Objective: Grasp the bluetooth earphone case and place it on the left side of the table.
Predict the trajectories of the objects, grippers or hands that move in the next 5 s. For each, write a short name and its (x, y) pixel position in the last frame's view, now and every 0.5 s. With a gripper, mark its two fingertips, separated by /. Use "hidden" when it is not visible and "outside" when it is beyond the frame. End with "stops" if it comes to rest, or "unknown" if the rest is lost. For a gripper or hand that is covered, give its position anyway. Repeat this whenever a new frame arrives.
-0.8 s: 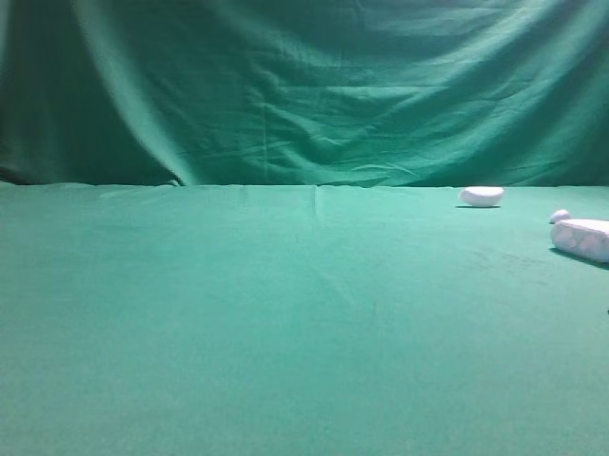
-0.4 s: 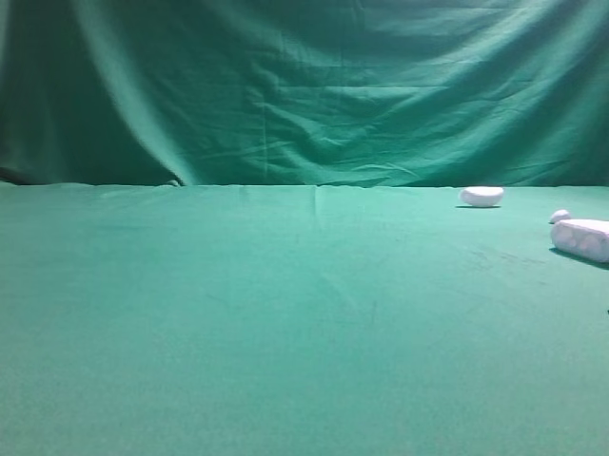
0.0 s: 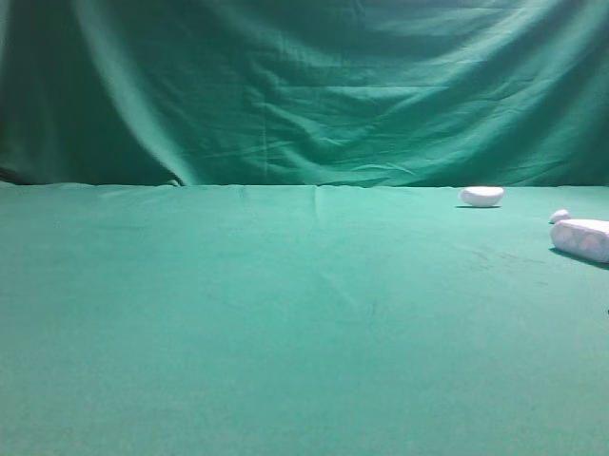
white earphone case: (584, 240) (584, 240) (584, 240) (584, 240) (585, 240) (587, 240) (562, 184) (386, 90) (148, 142) (44, 222) (39, 226)
black robot gripper: outside outside outside outside outside (556, 259)/(607, 250) (527, 199)/(587, 188) (353, 98)/(415, 97) (114, 152)/(179, 153) (6, 216)/(95, 224) (0, 197)/(108, 218)

